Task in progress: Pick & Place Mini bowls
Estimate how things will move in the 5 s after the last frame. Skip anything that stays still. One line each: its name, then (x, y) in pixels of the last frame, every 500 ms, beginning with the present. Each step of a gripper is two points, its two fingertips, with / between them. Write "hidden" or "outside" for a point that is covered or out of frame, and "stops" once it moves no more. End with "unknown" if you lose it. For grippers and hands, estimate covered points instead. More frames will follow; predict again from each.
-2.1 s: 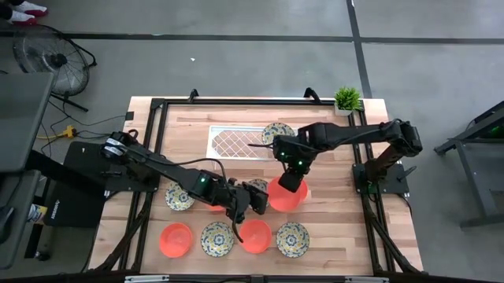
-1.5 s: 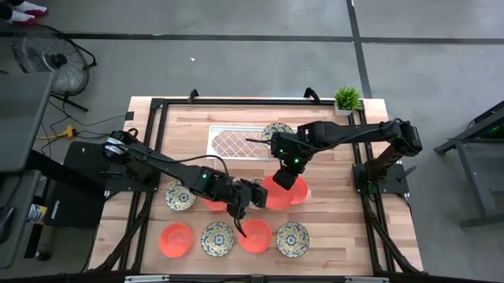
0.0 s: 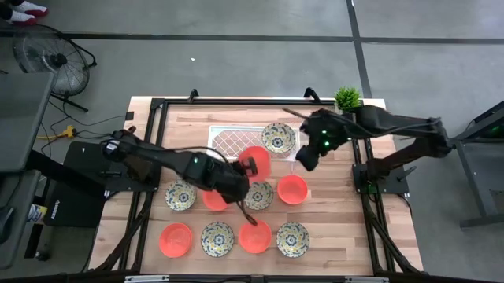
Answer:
red plastic bowl: (254, 164) (241, 144) (234, 133) (235, 135) (235, 138) hidden (236, 138) stops
robot's left gripper: (242, 166)/(242, 166) (228, 146)/(228, 146) (225, 146)/(225, 146) (227, 151)/(227, 151) (226, 152)/(226, 153) (226, 144)/(223, 149) (226, 139)/(223, 144) (229, 133)/(227, 138) (225, 125)/(222, 130) (210, 116)/(208, 122) (213, 125)/(210, 130)
robot's right gripper: (297, 159)/(301, 155) (310, 157)/(315, 152) (310, 157)/(315, 153) (310, 157)/(315, 152) (310, 157)/(315, 152) (310, 157)/(315, 152) (311, 157)/(316, 153) (313, 159)/(318, 154) (314, 159)/(319, 155) (309, 185)/(315, 182) (304, 192)/(310, 191)

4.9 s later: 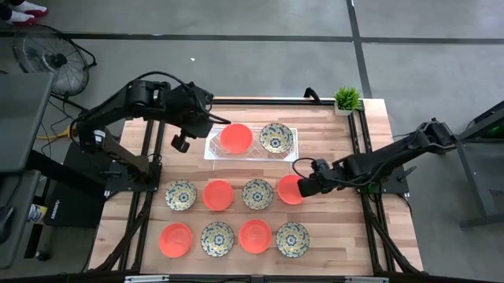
red plastic bowl: (292, 189) (292, 189) (293, 190) (296, 192) (298, 195) (303, 194) (298, 169) (295, 133) (294, 139) (294, 141) (290, 145)
robot's left gripper: (213, 124)/(210, 130) (213, 126)/(210, 131) (213, 126)/(209, 131) (213, 126)/(209, 131) (212, 128)/(210, 133) (212, 128)/(209, 134) (222, 126)/(219, 132) (256, 123)/(254, 129) (271, 136)/(267, 140) (273, 143)/(268, 143) (275, 142)/(270, 142)
robot's right gripper: (305, 191)/(311, 190) (303, 189)/(308, 189) (302, 189)/(307, 189) (306, 190)/(307, 190) (307, 193)/(307, 193) (313, 192)/(313, 192) (311, 161)/(311, 161) (310, 125)/(310, 125) (305, 132)/(305, 132) (304, 136)/(304, 136) (300, 140)/(300, 140)

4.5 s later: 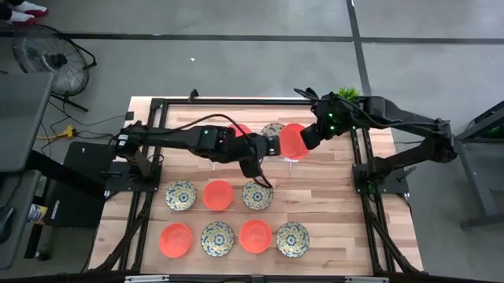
red plastic bowl: (294, 141) (290, 146) (287, 145) (285, 145) (286, 147) (283, 148) (282, 148) (281, 149) (273, 140) (248, 135) (242, 134)
robot's left gripper: (273, 143)/(268, 143) (274, 142)/(270, 142) (273, 142)/(268, 142) (272, 143)/(267, 143) (273, 149)/(268, 148) (272, 152)/(267, 151) (267, 148)/(266, 147) (266, 148)/(266, 148) (257, 141)/(257, 141) (233, 148)/(232, 148) (229, 132)/(229, 132)
robot's right gripper: (304, 136)/(304, 136) (299, 140)/(299, 140) (296, 139)/(296, 139) (294, 138)/(294, 138) (294, 139)/(294, 139) (290, 141)/(290, 140) (290, 143)/(290, 143) (287, 145)/(290, 141) (306, 131)/(311, 126) (322, 137)/(327, 132) (322, 152)/(327, 146)

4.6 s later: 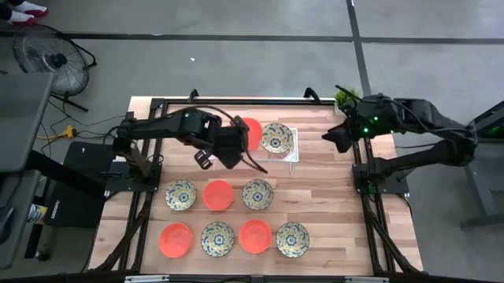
robot's left gripper: (232, 144)/(232, 144) (228, 133)/(228, 133) (224, 137)/(224, 137) (227, 144)/(227, 144) (227, 143)/(227, 143) (228, 146)/(228, 146) (229, 147)/(228, 148) (230, 140)/(227, 145) (230, 136)/(226, 144) (235, 132)/(232, 141) (231, 129)/(230, 136)
robot's right gripper: (322, 138)/(327, 133) (322, 154)/(328, 148) (319, 160)/(325, 154) stops

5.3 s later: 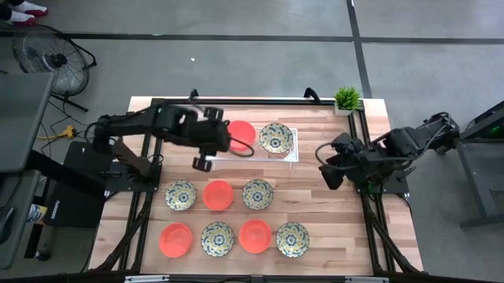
robot's left gripper: (225, 139)/(223, 145) (213, 159)/(212, 165) (199, 154)/(198, 161) (200, 161)/(198, 167) (199, 166)/(196, 172) stops
robot's right gripper: (319, 169)/(326, 163) (317, 194)/(324, 186) (311, 227)/(320, 221) (300, 241)/(310, 238) (302, 240)/(312, 238) (301, 242)/(311, 241) (303, 242)/(310, 241) (304, 240)/(311, 239) (305, 240)/(309, 239) (306, 240)/(307, 240) (316, 231)/(316, 231)

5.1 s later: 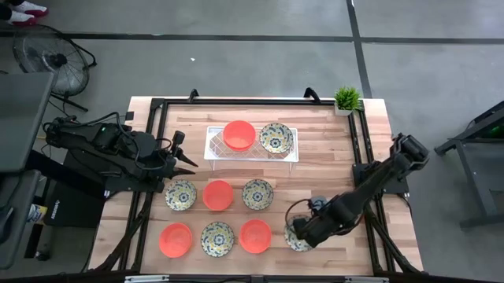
blue and yellow patterned bowl: (301, 233) (303, 224) (304, 213) (299, 191) (292, 157) (285, 136) (277, 131) (276, 136) stops
robot's left gripper: (198, 167)/(196, 173) (198, 167)/(196, 173) (197, 167)/(194, 173) (191, 162)/(189, 168) (187, 159)/(184, 165) stops
robot's right gripper: (316, 230)/(316, 230) (320, 221)/(320, 221) (320, 209)/(320, 209) (315, 191)/(315, 191) (308, 154)/(308, 154) (297, 132)/(297, 132) (289, 129)/(289, 129) (289, 132)/(289, 132) (288, 133)/(288, 133) (287, 132)/(291, 131) (295, 135)/(300, 134)

